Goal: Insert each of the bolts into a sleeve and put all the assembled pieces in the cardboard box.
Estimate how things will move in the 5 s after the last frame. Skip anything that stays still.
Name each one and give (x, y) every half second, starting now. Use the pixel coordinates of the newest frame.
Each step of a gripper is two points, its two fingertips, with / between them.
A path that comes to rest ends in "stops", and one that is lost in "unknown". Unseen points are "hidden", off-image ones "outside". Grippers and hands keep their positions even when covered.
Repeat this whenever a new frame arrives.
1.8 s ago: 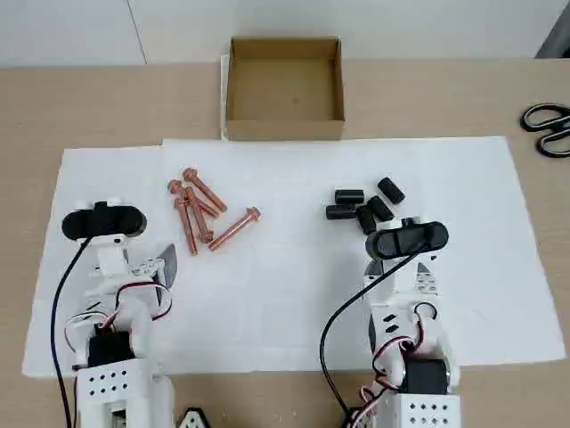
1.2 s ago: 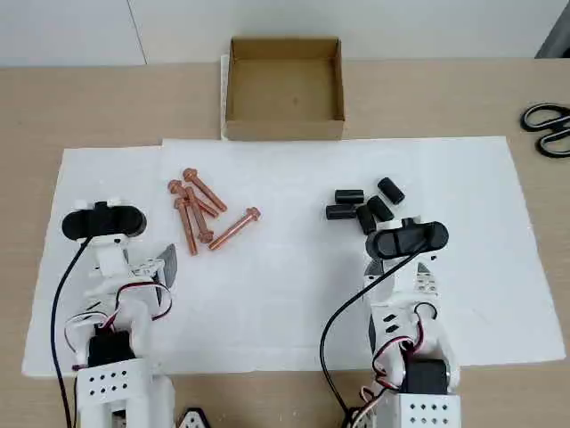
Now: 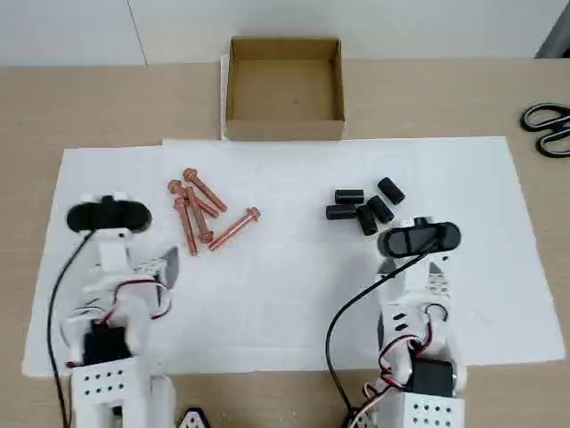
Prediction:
left gripper: (160, 247)/(176, 247) (128, 243)/(168, 240) (126, 248)/(170, 238) (129, 251)/(172, 234) stops
right gripper: (388, 251)/(396, 249) (402, 257)/(436, 252) (413, 220)/(454, 219) (399, 190)/(439, 185) (387, 189)/(427, 180) (379, 193)/(416, 181) (373, 196)/(410, 182) (377, 196)/(410, 183) (384, 195)/(402, 185) (387, 183)/(403, 176) (387, 183)/(403, 176)

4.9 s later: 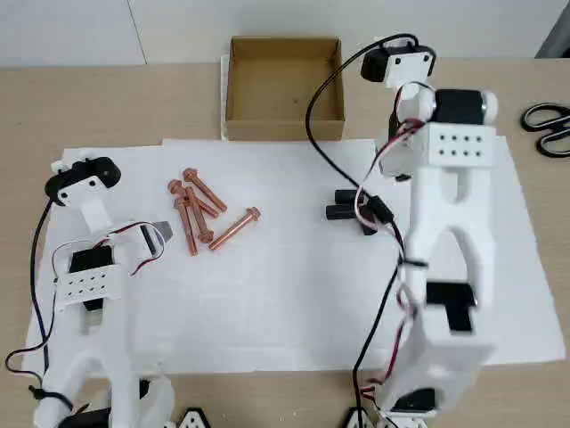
black sleeve: (398, 171) (386, 224) (375, 262) (365, 274) (359, 277) (360, 277) (362, 276) (381, 252) (393, 238) stops
left gripper: (130, 252)/(173, 233) (134, 253)/(176, 233) (136, 253)/(178, 234) (136, 253)/(178, 234) (136, 253)/(178, 234) (136, 253)/(178, 234) (136, 253)/(178, 234) (142, 244)/(185, 228) (159, 204)/(202, 187) (193, 185)/(236, 166) (197, 185)/(240, 165)
right gripper: (389, 172)/(405, 166) (377, 224)/(393, 219) (366, 262)/(382, 256) (356, 274)/(372, 267) (350, 278)/(366, 270) (352, 278)/(368, 270) (353, 277)/(369, 269) (371, 252)/(388, 245) (383, 238)/(401, 232) stops

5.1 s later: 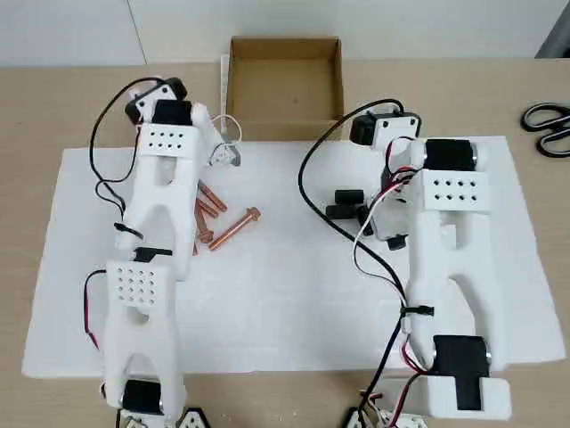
copper bolt: (205, 189) (205, 189) (206, 188) (209, 187) (219, 183) (197, 226) (174, 266) (163, 283) (162, 283) (159, 280) (157, 276)
left gripper: (196, 185)/(239, 164) (196, 189)/(239, 170) (196, 187)/(221, 174) (198, 184)/(210, 177) (210, 178)/(223, 172) (190, 217)/(203, 216) (170, 254)/(182, 257) (157, 269)/(169, 270) (156, 269)/(169, 270) (154, 267)/(166, 268) (151, 262)/(165, 264)

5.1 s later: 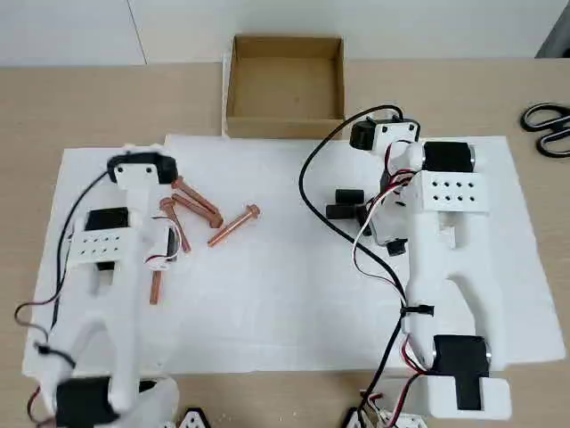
black sleeve: (393, 243) (393, 243) (393, 243) (393, 243) (393, 243) (393, 243) (393, 243) hidden hidden (402, 240) (359, 248)
copper bolt: (157, 276) (157, 276) (157, 276) (156, 276) (155, 276) (151, 271) (143, 257) (126, 221) (126, 203) (166, 215) (224, 209)
left gripper: (151, 261)/(166, 263) (149, 262)/(168, 264) (150, 265)/(165, 267) (150, 264)/(164, 266) (150, 263)/(162, 265) (146, 257)/(158, 259) (138, 242)/(150, 244) (120, 205)/(134, 205) (117, 191)/(136, 190) (157, 199)/(177, 198) (213, 189)/(234, 191)
right gripper: (383, 243)/(401, 236) (383, 243)/(401, 236) (383, 243)/(401, 236) (383, 243)/(401, 236) (383, 243)/(401, 236) (383, 243)/(401, 236) (386, 240)/(404, 234) (399, 234)/(420, 229) (401, 246)/(424, 241) (389, 240)/(414, 238) (347, 249)/(371, 244)

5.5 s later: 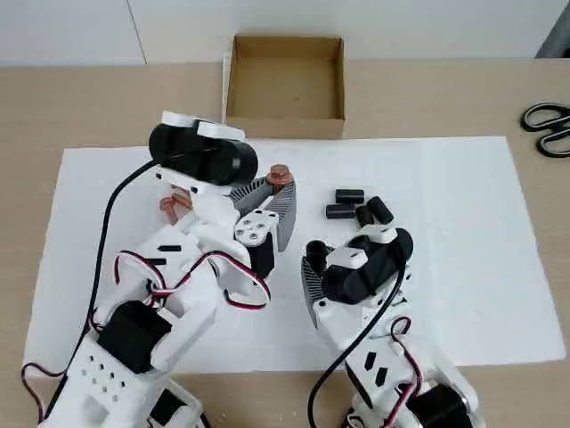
black sleeve: (316, 256) (315, 256) (314, 257) (314, 259) (313, 259) (313, 259) (321, 257) (333, 192) (319, 86) hidden hidden
copper bolt: (281, 203) (295, 206) (305, 211) (309, 223) (310, 240) (311, 256) (320, 259) (333, 193) (319, 88) hidden hidden
left gripper: (270, 180)/(291, 183) (282, 182)/(303, 184) (292, 187)/(313, 188) (295, 197)/(319, 203) (292, 212)/(324, 231) (288, 227)/(329, 259) (210, 197)/(272, 217) (117, 214)/(183, 214) (102, 225)/(167, 223) (105, 232)/(169, 229) (107, 237)/(171, 234)
right gripper: (305, 259)/(328, 250) (303, 260)/(327, 250) (303, 262)/(326, 252) (304, 265)/(326, 253) (303, 265)/(326, 254) (303, 265)/(325, 254) (309, 258)/(332, 251) (321, 194)/(343, 188) (309, 91)/(328, 87) (308, 79)/(331, 75) (312, 85)/(342, 80)

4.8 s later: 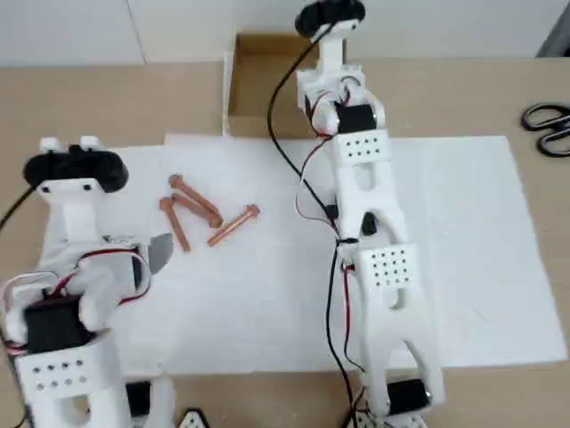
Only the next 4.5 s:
left gripper: (107, 236)/(171, 234) (108, 237)/(172, 235) (113, 246)/(175, 244) (116, 251)/(176, 250) (116, 251)/(176, 250) (116, 251)/(176, 250) (117, 252)/(178, 251) stops
right gripper: (309, 87)/(338, 82) (315, 82)/(348, 76) (349, 95)/(391, 90) (370, 141)/(416, 137) (391, 202)/(432, 204) (415, 209)/(454, 213) (402, 210)/(439, 207) (382, 206)/(419, 199) (372, 212)/(407, 202) (370, 215)/(401, 203)

